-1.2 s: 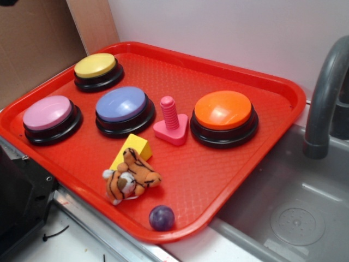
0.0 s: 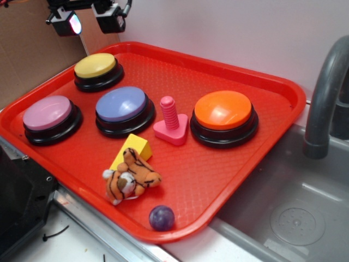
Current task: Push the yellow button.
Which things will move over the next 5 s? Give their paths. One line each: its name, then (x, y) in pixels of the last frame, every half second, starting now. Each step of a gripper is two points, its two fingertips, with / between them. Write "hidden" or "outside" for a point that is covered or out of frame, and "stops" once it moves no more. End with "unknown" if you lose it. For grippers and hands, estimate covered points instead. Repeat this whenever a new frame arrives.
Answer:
robot's right gripper: (75, 34)/(111, 31) (81, 55)/(114, 53) (86, 61)/(118, 65) (89, 61)/(123, 65) (77, 45)/(110, 47) (82, 61)/(114, 64) (83, 60)/(115, 64) (76, 44)/(109, 47) (71, 35)/(105, 38) (68, 25)/(102, 28) (67, 17)/(101, 19)

